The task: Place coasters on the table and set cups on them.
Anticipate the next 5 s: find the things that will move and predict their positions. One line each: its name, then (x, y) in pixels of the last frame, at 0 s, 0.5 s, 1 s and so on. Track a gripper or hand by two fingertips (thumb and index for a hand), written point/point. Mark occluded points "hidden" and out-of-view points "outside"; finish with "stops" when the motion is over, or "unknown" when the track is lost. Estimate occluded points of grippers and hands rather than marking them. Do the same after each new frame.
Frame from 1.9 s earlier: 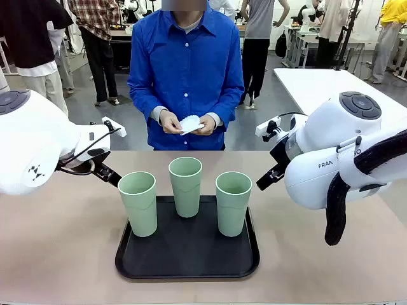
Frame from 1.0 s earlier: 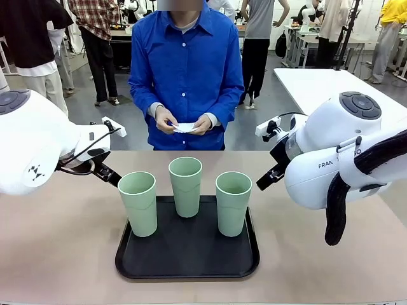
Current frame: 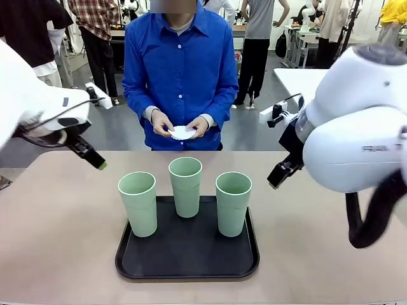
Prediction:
white scalloped coaster: (182, 132) (190, 132) (190, 134) (191, 135) (191, 135) (189, 135) (189, 135) (184, 134) (115, 158) (66, 180) (67, 183)
stack of white coasters: (182, 133) (191, 132) (191, 134) (191, 136) (191, 136) (190, 136) (189, 136) (189, 133) (190, 127) (191, 123) (188, 126)
hand on the left: (173, 130)/(171, 136) (181, 129)/(177, 133) (182, 130)/(177, 135) (183, 132)/(177, 137) (182, 132)/(176, 137) (181, 133)/(175, 138) (181, 133)/(175, 138) (171, 130)/(173, 136) (108, 153)/(105, 153) (65, 173)/(57, 169) (98, 165)/(85, 160)
hand on the right: (187, 128)/(190, 137) (200, 128)/(200, 135) (201, 131)/(201, 137) (201, 133)/(202, 139) (203, 134)/(202, 139) (201, 134)/(200, 140) (201, 134)/(199, 140) (199, 132)/(192, 138) (200, 125)/(190, 131) (200, 122)/(190, 127) (196, 125)/(188, 130)
robot's left gripper: (105, 167)/(84, 148) (66, 193)/(48, 174) (69, 187)/(50, 168) (72, 172)/(61, 171) (14, 136)/(13, 159) outside outside stops
robot's right gripper: (295, 168)/(272, 184) (326, 186)/(297, 210) (323, 185)/(294, 208) (317, 177)/(295, 170) (394, 168)/(390, 132) outside outside stops

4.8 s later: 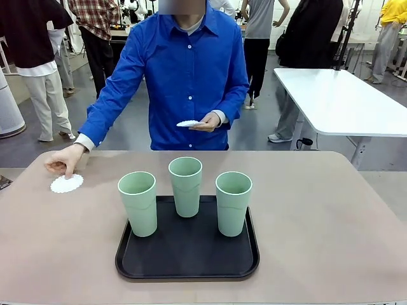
stack of white coasters: (191, 123) (183, 130) (178, 133) (176, 134) (182, 134) (188, 133) (190, 133) stops
hand on the left: (67, 178)/(50, 169) (145, 146)/(138, 147) (175, 134)/(172, 139) (172, 136)/(169, 140) (177, 135)/(175, 139) (183, 134)/(181, 138) stops
hand on the right: (200, 123)/(189, 128) (191, 129)/(186, 134) (185, 132)/(184, 137) (183, 132)/(184, 139) (188, 132)/(190, 138) (195, 133)/(196, 138) (197, 132)/(197, 138) (196, 132)/(199, 138) (197, 133)/(200, 139) stops
robot's left gripper: outside outside outside outside outside (28, 157)/(29, 150) (46, 182)/(50, 170) (45, 182)/(50, 170) (67, 188)/(80, 168) (82, 204)/(101, 179) (89, 210)/(105, 188)

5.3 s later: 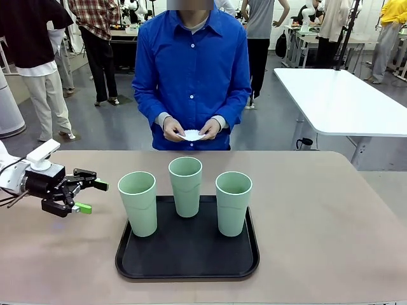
light green cup: (139, 203) (139, 203) (139, 203) (139, 203) (139, 203) (139, 203) (141, 203) (142, 204) (142, 204) (138, 190) (132, 157)
robot's left gripper: (92, 210)/(108, 188) (95, 211)/(110, 189) (106, 212)/(120, 190) (114, 216)/(129, 194) (122, 216)/(136, 194) (127, 217)/(141, 195) (131, 219)/(146, 197) (138, 225)/(153, 203) (153, 218)/(155, 216) (143, 217)/(155, 198) (135, 179)/(148, 159)

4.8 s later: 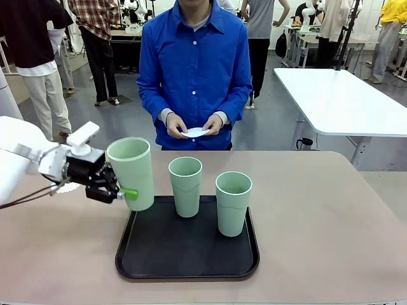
light green cup: (132, 173) (131, 133) (116, 124) (82, 107) (25, 92) (17, 95) (18, 96) (25, 111) (34, 133) (43, 143) (53, 151)
robot's left gripper: (138, 197)/(150, 177) (138, 159)/(150, 139) (139, 159)/(150, 141) (92, 123)/(97, 110) (30, 104)/(31, 95) (32, 110)/(34, 100) (30, 110)/(32, 100) (36, 126)/(40, 115) (45, 149)/(49, 137) (59, 156)/(60, 146) (66, 164)/(67, 154)

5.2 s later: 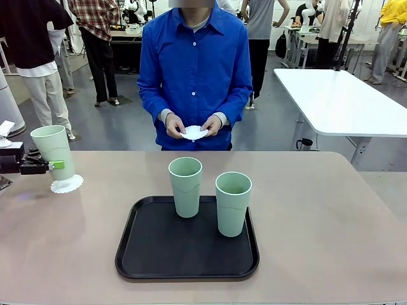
light green cup: (55, 152) (55, 153) (55, 155) (56, 160) (57, 162) (57, 162) (57, 162) (56, 163) stops
robot's left gripper: (65, 164)/(67, 154) (65, 165)/(67, 155) (65, 167)/(67, 156) (67, 173)/(69, 161) (66, 175)/(69, 162) (66, 178)/(69, 164) (66, 178)/(69, 164) (64, 179)/(69, 165) (56, 179)/(62, 165) (45, 178)/(51, 163) (31, 177)/(36, 162)

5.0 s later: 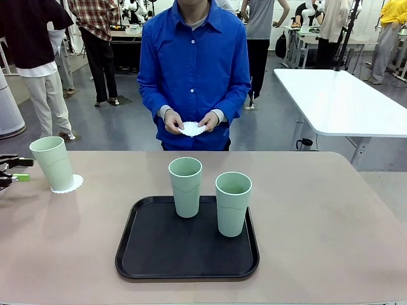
robot's left gripper: (31, 177)/(36, 162) (18, 175)/(15, 160) (23, 160)/(16, 143) (12, 163)/(6, 143) (2, 167)/outside (3, 167)/outside (15, 165)/outside (20, 162)/outside outside outside outside

